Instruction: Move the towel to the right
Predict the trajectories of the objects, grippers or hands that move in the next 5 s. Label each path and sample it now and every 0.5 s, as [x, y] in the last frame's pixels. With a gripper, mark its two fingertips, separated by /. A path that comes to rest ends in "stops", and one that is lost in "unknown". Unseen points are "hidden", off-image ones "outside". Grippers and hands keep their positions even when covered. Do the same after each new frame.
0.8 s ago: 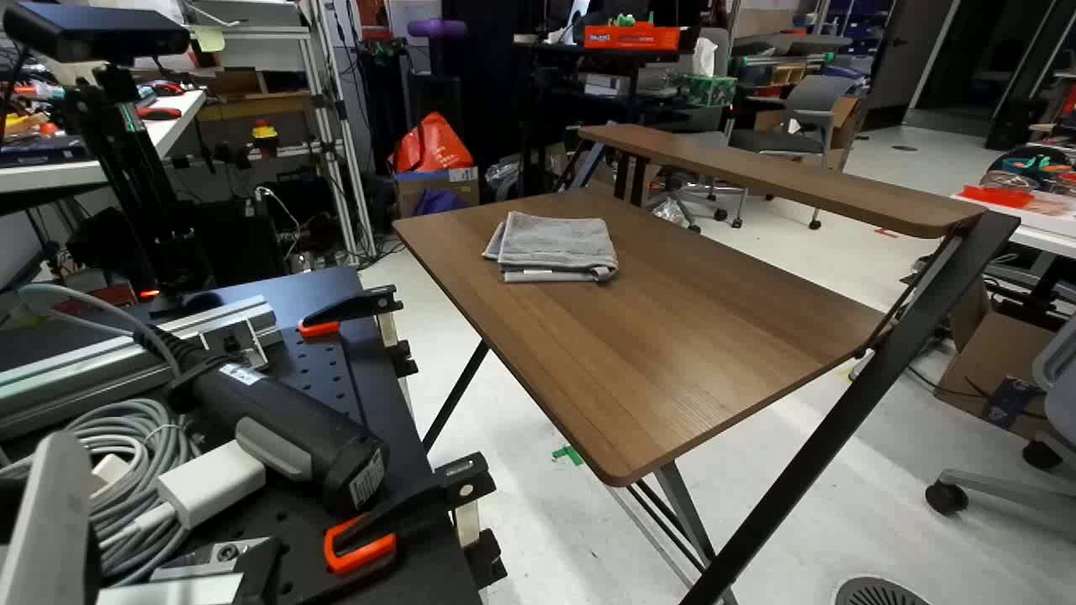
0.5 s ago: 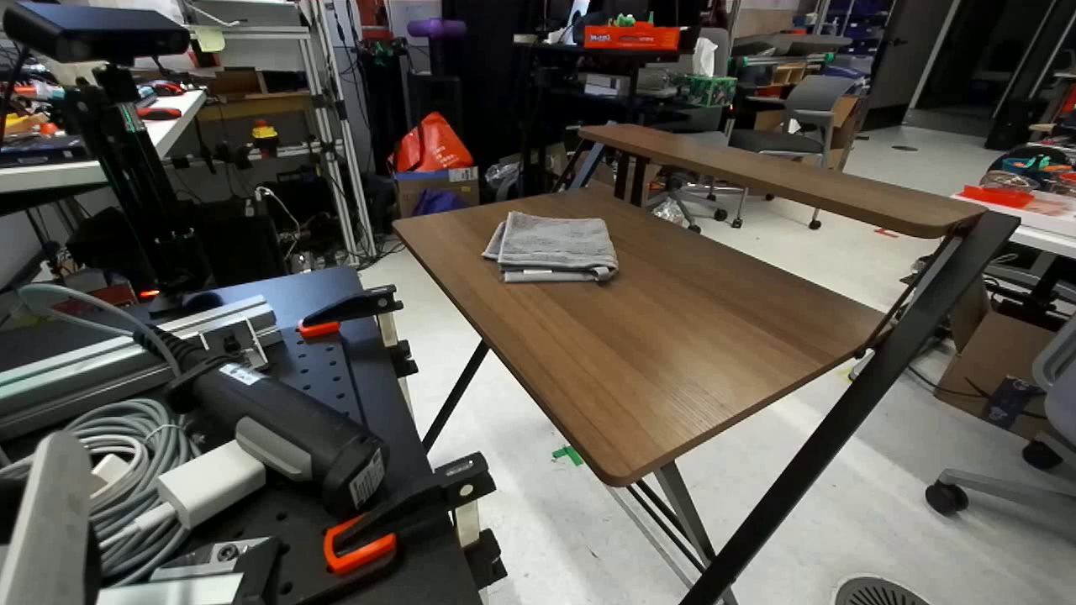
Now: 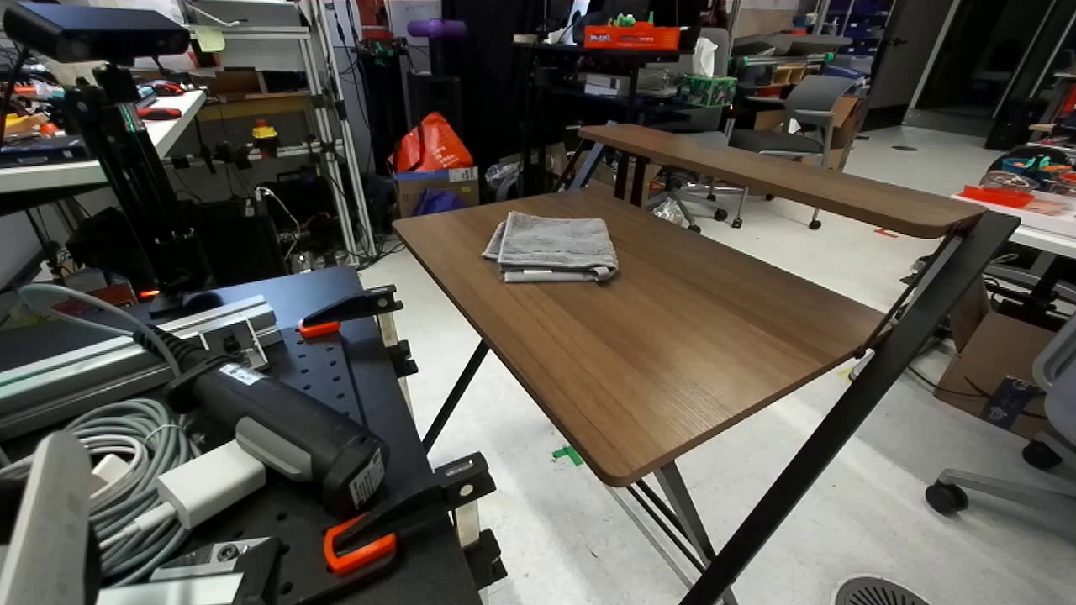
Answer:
folded gray towel: [553, 247] [553, 247] [553, 247] [553, 247] [553, 247] [553, 247] [553, 247] [553, 247] [556, 249] [578, 262] [630, 297]
gripper: outside outside [422, 68]/[436, 56] [453, 139]/[464, 125] [460, 174]/[469, 160] [480, 204]/[487, 189] [515, 230]/[519, 209] [531, 239]/[535, 217] [534, 252]/[541, 229] [555, 268]/[563, 244] [604, 308]/[617, 281]

